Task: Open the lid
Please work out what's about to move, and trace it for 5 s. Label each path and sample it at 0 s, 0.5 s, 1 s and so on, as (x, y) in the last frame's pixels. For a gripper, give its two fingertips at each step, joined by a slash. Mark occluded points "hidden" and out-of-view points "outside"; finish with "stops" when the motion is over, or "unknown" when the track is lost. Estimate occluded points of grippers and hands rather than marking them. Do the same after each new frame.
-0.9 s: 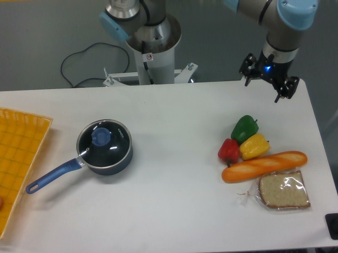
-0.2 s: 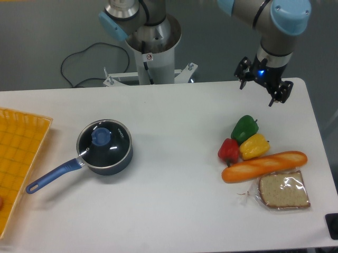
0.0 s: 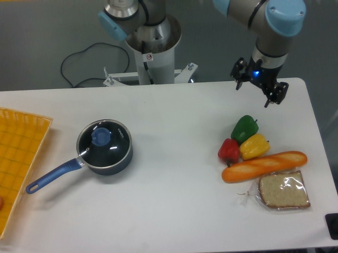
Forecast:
gripper: (266, 105)/(240, 89) (237, 104)/(212, 88) (200, 108)/(177, 92) (175, 114)/(155, 95) (145, 127)/(131, 104) (132, 139)/(124, 115) (122, 146)/(116, 121) (111, 149)/(107, 124) (108, 149)/(104, 125) stops

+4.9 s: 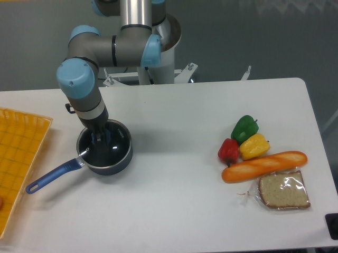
glass lid with blue knob: (104, 143) (104, 143) (104, 143) (104, 143) (104, 143) (104, 143) (105, 144) (105, 144) (108, 142) (114, 140) (133, 141)
gripper: (106, 149)/(102, 124) (102, 150)/(99, 126) (102, 149)/(99, 128) (102, 150)/(99, 130) (102, 150)/(100, 130) (104, 150)/(101, 130) (105, 149)/(102, 131) (106, 148)/(103, 132) (109, 145)/(106, 129) (113, 143)/(109, 127) (133, 145)/(127, 129)

